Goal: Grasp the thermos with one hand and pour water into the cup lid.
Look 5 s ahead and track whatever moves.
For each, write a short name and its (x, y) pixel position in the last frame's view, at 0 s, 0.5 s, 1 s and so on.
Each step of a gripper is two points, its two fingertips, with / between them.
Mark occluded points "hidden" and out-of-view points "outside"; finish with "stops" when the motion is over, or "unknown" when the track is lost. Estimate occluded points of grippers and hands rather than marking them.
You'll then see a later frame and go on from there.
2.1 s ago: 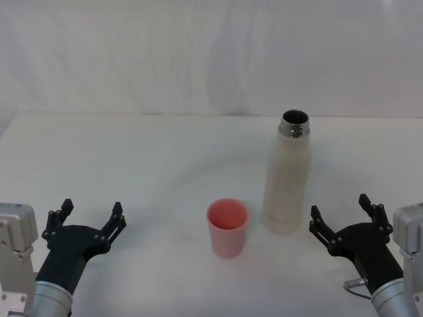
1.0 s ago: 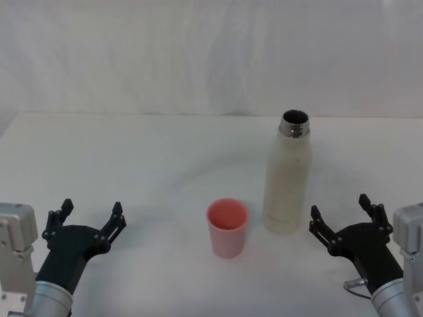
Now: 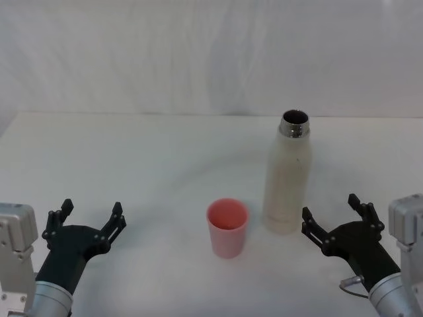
robot's right gripper: (308, 210)/(353, 200) (301, 206)/(342, 194) (290, 201)/(329, 187) (282, 196)/(320, 182) (280, 195)/(317, 181) (276, 190)/(312, 176) (272, 185)/(308, 171) (267, 181)/(303, 168) (264, 177)/(300, 164) stops

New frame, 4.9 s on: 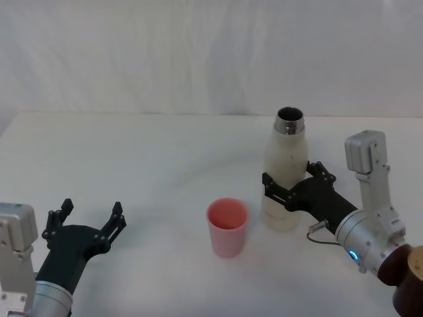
cream thermos with steel neck: (286, 171) (289, 170) (302, 161) (311, 162) (307, 172) (302, 180) (301, 182) (300, 184) (299, 186) stops
robot's right gripper: (265, 177)/(300, 164) (269, 175)/(304, 162) (283, 170)/(320, 153) (291, 180)/(326, 153) (291, 190)/(321, 158) (286, 198)/(311, 163) (286, 202)/(307, 165) (288, 204)/(305, 165) (287, 204)/(301, 166) (288, 208)/(299, 169) (291, 210)/(299, 170)

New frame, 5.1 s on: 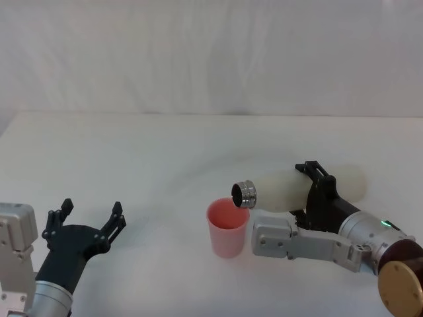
cream thermos with steel neck: (301, 188) (302, 186) (303, 182) stops

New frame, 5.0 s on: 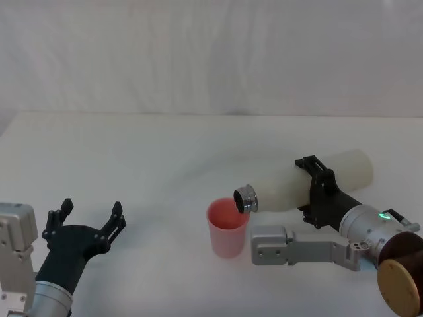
cream thermos with steel neck: (305, 181) (306, 180) (307, 174) (309, 166) (312, 157) (311, 152) (298, 157) (291, 163) (288, 169) (285, 172) (284, 175)
robot's right gripper: (298, 205)/(299, 166) (298, 206)/(299, 167) (297, 198)/(307, 158) (304, 183)/(326, 145) (300, 171)/(334, 140) (291, 165)/(328, 143) (279, 163)/(315, 148) (271, 169)/(306, 156) (268, 174)/(302, 161) (266, 177)/(300, 165) (265, 181)/(299, 168)

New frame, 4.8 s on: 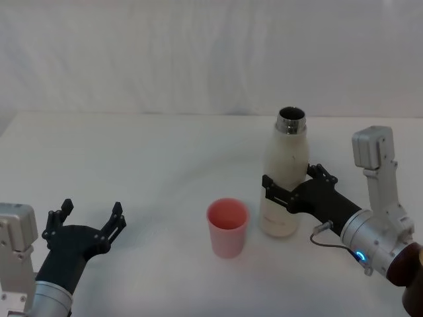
robot's right gripper: (266, 179)/(299, 166) (264, 182)/(298, 169) (263, 184)/(296, 170) (263, 185)/(296, 171) (262, 186)/(297, 171) (262, 186)/(297, 171) (265, 191)/(300, 175) (276, 192)/(312, 176) (279, 198)/(315, 182) (295, 213)/(333, 195) (270, 237)/(307, 216)

